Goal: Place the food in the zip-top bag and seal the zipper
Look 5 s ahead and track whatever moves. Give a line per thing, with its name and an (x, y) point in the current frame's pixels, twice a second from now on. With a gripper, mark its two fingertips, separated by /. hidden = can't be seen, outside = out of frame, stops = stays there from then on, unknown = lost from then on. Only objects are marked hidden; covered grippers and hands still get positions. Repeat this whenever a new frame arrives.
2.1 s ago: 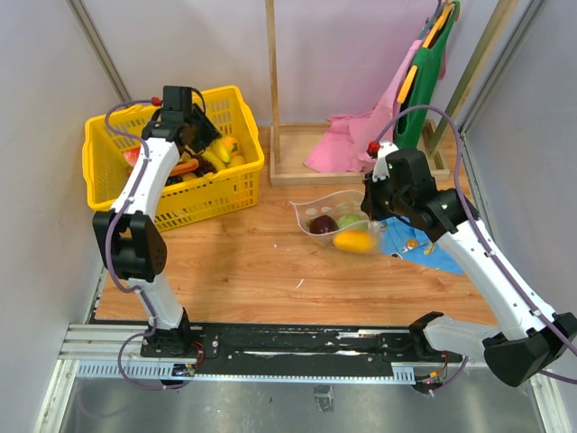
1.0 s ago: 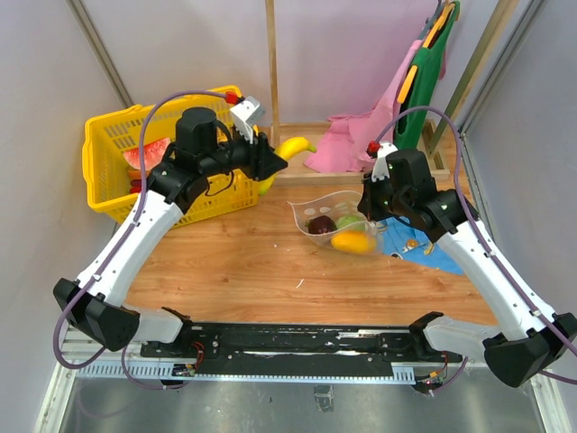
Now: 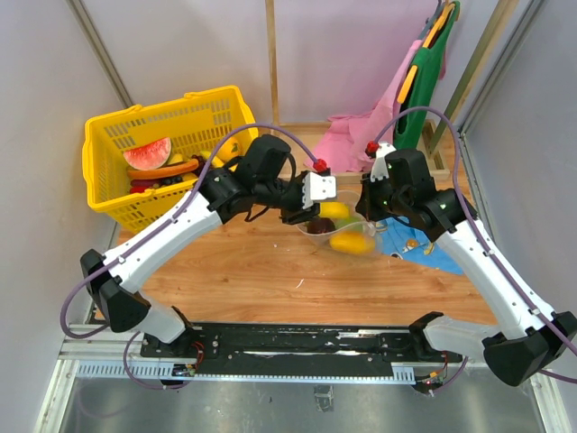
yellow banana: (325, 211) (330, 218) (330, 222) (330, 225) (328, 226) stops
robot's left gripper: (321, 206)/(321, 219) (329, 208)/(328, 221) (337, 211)/(334, 224) (335, 210)/(333, 224) (336, 202)/(334, 226) (320, 177)/(330, 214) (278, 150)/(308, 175) (229, 145)/(263, 149) (194, 156)/(222, 147) (211, 175)/(236, 164) (223, 194)/(245, 183)

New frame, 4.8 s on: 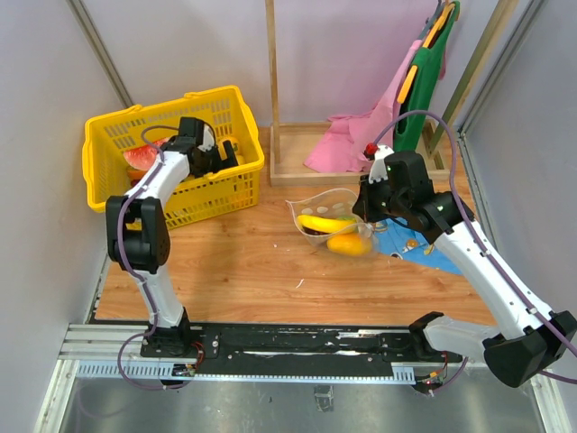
yellow bell pepper: hidden hidden (215, 179) (212, 161) (224, 152) (260, 157) (297, 180) (326, 203) (339, 218) (339, 230) (338, 235)
robot's left gripper: (221, 188)/(244, 177) (227, 198)/(244, 189) (219, 190)/(237, 182) (203, 164)/(223, 157) (210, 143)/(230, 138) (252, 151)/(271, 153) (294, 179)/(309, 188) (323, 198)/(336, 210) (333, 211)/(347, 223) (337, 216)/(355, 233) (325, 206)/(346, 224)

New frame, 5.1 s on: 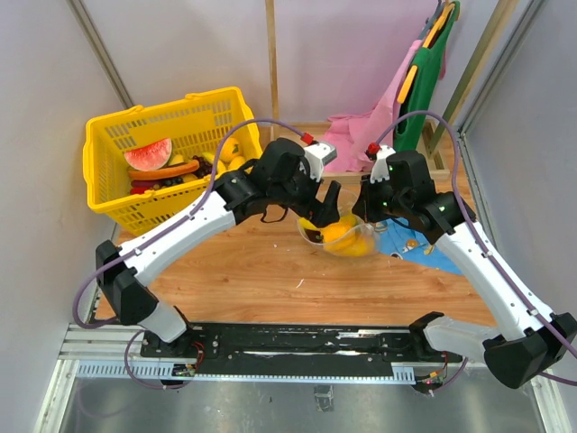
yellow banana: (327, 223) (328, 223) (321, 221) (306, 219) (304, 217) (312, 219) (312, 220) (311, 226) (314, 228) stops
yellow bell pepper: (338, 235) (337, 235) (337, 232) (336, 226) (336, 225) (345, 226) (344, 226) (343, 227) (345, 228) stops
clear zip-top bag: (336, 225) (335, 225) (331, 225) (320, 225) (320, 225) (328, 227) (327, 227) (328, 229) (329, 230) stops
robot's left gripper: (316, 200)/(339, 218) (285, 201)/(310, 215) (298, 204)/(298, 204) (300, 210)/(300, 210) (293, 205)/(293, 205) (291, 209)/(292, 210) (275, 187)/(299, 197) (225, 158)/(257, 158) (166, 168)/(195, 148) (143, 179)/(170, 159) (154, 211)/(180, 194)
robot's right gripper: (353, 210)/(354, 209) (353, 210)/(354, 210) (363, 208)/(364, 208) (361, 210)/(363, 210) (365, 214)/(366, 214) (366, 212)/(367, 212) (364, 212)/(364, 211) stops

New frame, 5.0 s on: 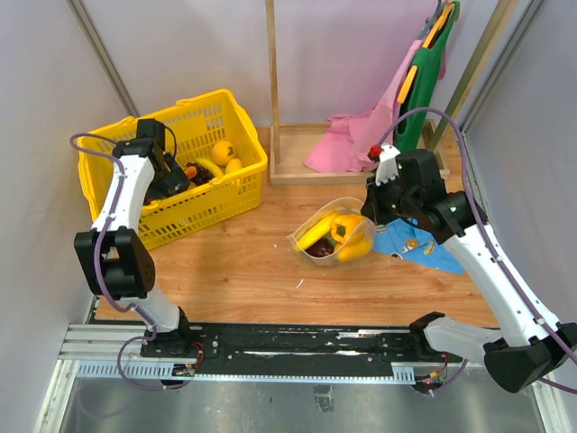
white garlic bulb: hidden hidden hidden hidden hidden hidden hidden hidden hidden (201, 174) (233, 156)
robot's left gripper: (154, 210)/(180, 193) (154, 220)/(181, 205) (160, 228)/(186, 215) (171, 222)/(186, 214) (176, 217)/(189, 209) (173, 225)/(196, 216) (184, 228)/(197, 224) (192, 220)/(198, 219) (196, 194)/(201, 191) (196, 174)/(201, 171) (213, 147)/(219, 145)

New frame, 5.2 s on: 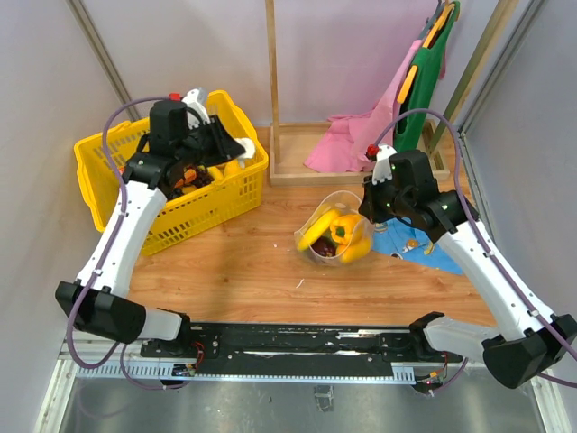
white garlic bulb: (243, 150) (304, 177) (321, 209) (328, 238) (321, 247) stops
robot's left gripper: (238, 150)/(243, 149) (299, 174)/(304, 177) (333, 213)/(339, 218) (317, 224)/(332, 236) (314, 221)/(335, 238) (300, 189)/(329, 205) (233, 165)/(268, 171) (166, 164)/(201, 158) (152, 190)/(181, 178) (166, 196)/(192, 185) (174, 201)/(198, 191)

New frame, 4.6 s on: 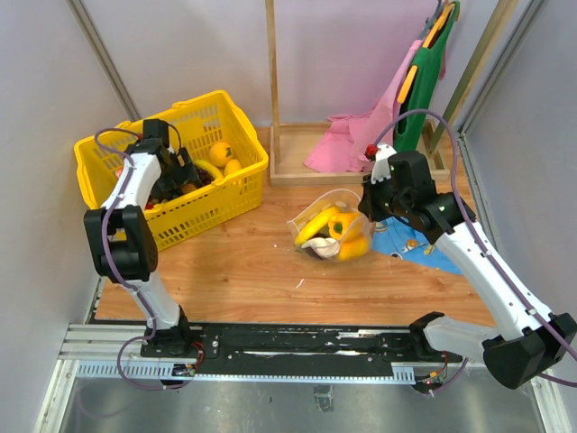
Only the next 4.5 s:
black grape bunch: (168, 195) (168, 195) (168, 195) (168, 195) (168, 195) (168, 195) (172, 194) (179, 175) (186, 146) (240, 148)
robot's left gripper: (169, 196)/(194, 185) (175, 200)/(199, 190) (190, 200)/(210, 190) (186, 181)/(209, 173) (176, 197)/(197, 188) (183, 212)/(199, 205) (187, 206)/(191, 205) (181, 186)/(183, 185) (176, 147)/(178, 146) (231, 145)/(233, 145)

